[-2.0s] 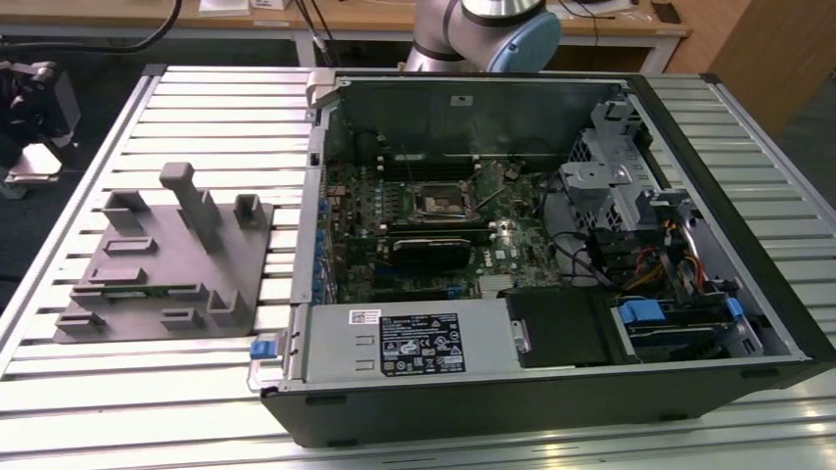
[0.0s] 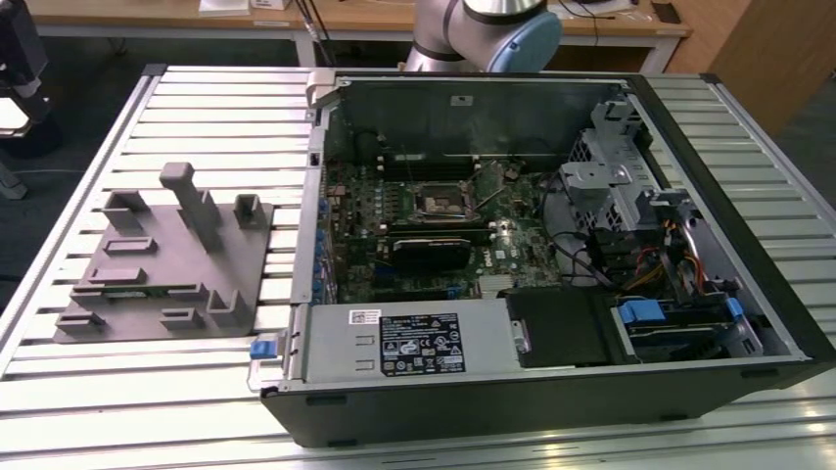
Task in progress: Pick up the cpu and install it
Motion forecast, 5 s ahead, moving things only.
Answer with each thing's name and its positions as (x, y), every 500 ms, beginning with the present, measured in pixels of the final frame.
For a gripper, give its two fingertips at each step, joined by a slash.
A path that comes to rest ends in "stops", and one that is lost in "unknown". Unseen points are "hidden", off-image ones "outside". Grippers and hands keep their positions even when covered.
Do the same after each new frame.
silver square CPU: (4, 117) (15, 116) (22, 117) (31, 117) (39, 117) (47, 117) (55, 117) (60, 117) (66, 117) (72, 117) (78, 117)
gripper: (51, 128)/outside (62, 128)/(9, 129) (70, 128)/(18, 129) (79, 128)/(27, 129) (86, 128)/(35, 129) (93, 127)/(42, 129) (101, 127)/(50, 129) (107, 127)/(56, 129) (112, 127)/(61, 128) (117, 127)/(66, 128) (123, 127)/(71, 128)

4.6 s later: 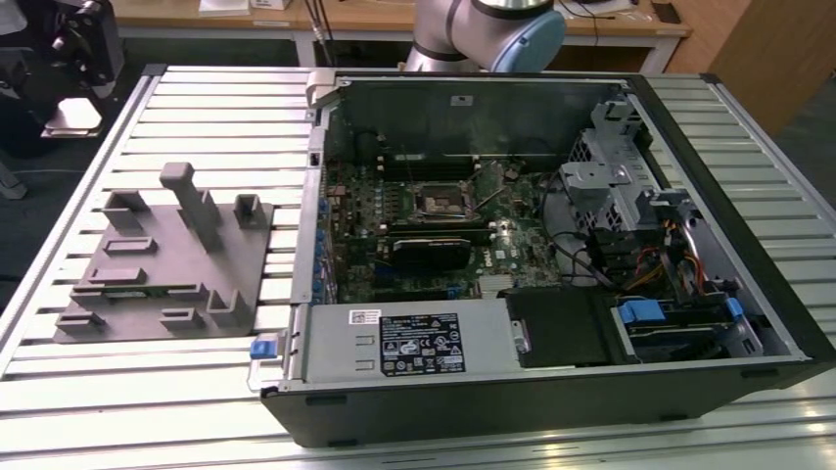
silver square CPU: (73, 117) (79, 117) (85, 117) (91, 117) (98, 117) (105, 117) (111, 117) (118, 117) (125, 116) (132, 116) (136, 116)
gripper: (119, 127)/(67, 128) (123, 127)/(72, 128) (129, 127)/(78, 128) (134, 127)/(83, 128) (140, 127)/(90, 128) (147, 127)/(96, 128) (153, 127)/(103, 128) (159, 127)/(109, 128) (165, 127)/(115, 128) (171, 127)/(121, 128) (176, 127)/(126, 128)

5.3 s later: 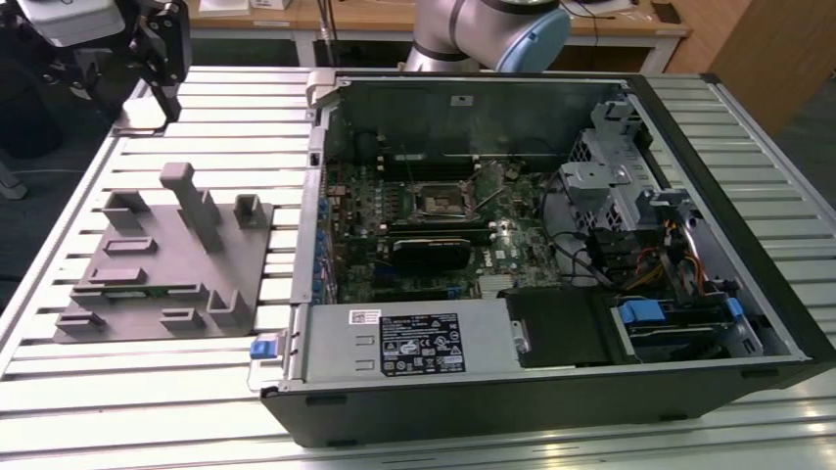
silver square CPU: (140, 116) (144, 116) (148, 116) (152, 116) (155, 116) (158, 116) (161, 116) (166, 116) (172, 116) (179, 116) (187, 116)
gripper: (179, 127)/(129, 128) (182, 127)/(133, 128) (186, 126)/(136, 127) (190, 126)/(140, 127) (193, 126)/(144, 127) (196, 126)/(147, 127) (199, 126)/(150, 127) (203, 126)/(154, 127) (208, 126)/(159, 127) (216, 126)/(167, 127) (223, 126)/(174, 127)

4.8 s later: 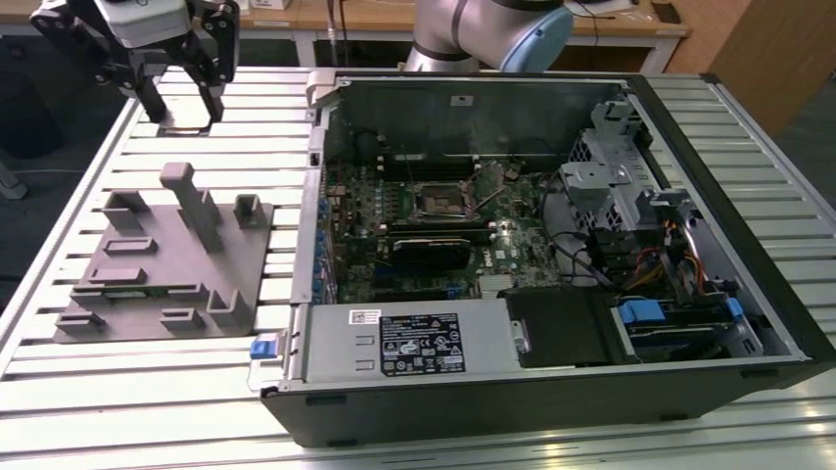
silver square CPU: (184, 116) (192, 116) (199, 116) (206, 116) (212, 116) (220, 116) (229, 116) (235, 116) (242, 116) (248, 116) (255, 116)
gripper: (220, 126)/(171, 127) (227, 126)/(178, 127) (234, 126)/(185, 127) (241, 126)/(192, 127) (247, 126)/(198, 127) (255, 126)/(206, 127) (261, 125)/(213, 127) (268, 125)/(219, 127) (274, 125)/(226, 126) (281, 125)/(233, 126) (288, 125)/(240, 126)

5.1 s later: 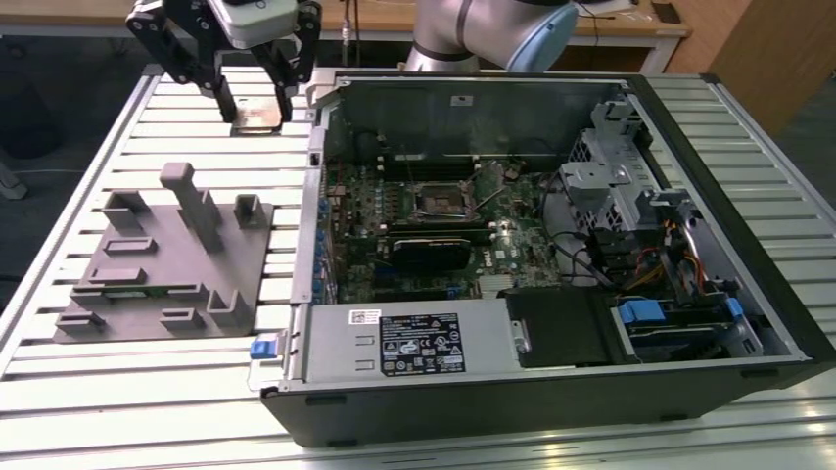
silver square CPU: (256, 116) (273, 116) (290, 116) (307, 116) (324, 116) (336, 116) (346, 115) (353, 115) (362, 114) (372, 113) (382, 112)
gripper: (289, 125)/(242, 126) (300, 125)/(252, 126) (316, 125)/(268, 126) (332, 125)/(285, 126) (350, 125)/(304, 126) (362, 125)/(316, 126) (372, 124)/(326, 125) (380, 124)/(334, 125) (386, 124)/(340, 125) (395, 122)/(350, 123) (406, 120)/(361, 121)

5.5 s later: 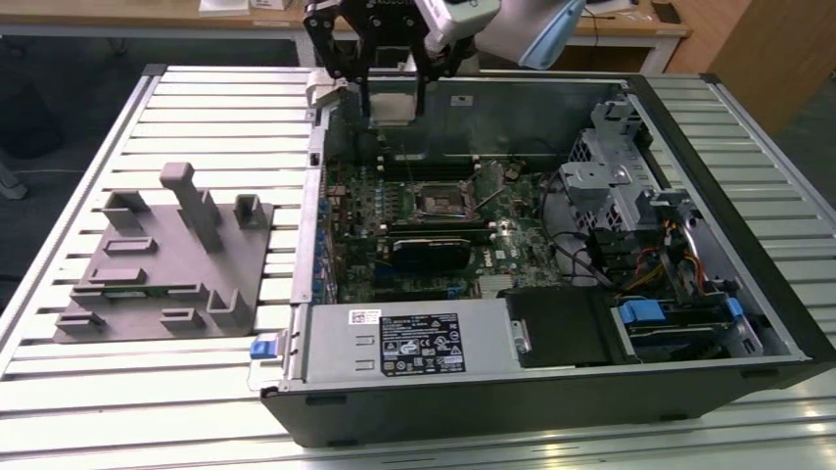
silver square CPU: (392, 110) (400, 107) (410, 104) (423, 101) (435, 97) (447, 94) (459, 92) (465, 92) stops
gripper: (415, 118)/(370, 119) (423, 116)/(379, 117) (431, 113)/(387, 115) (443, 110)/(400, 111) (455, 106)/(413, 107) (467, 103)/(425, 104) (478, 100)/(436, 101) (486, 98)/(445, 99) stops

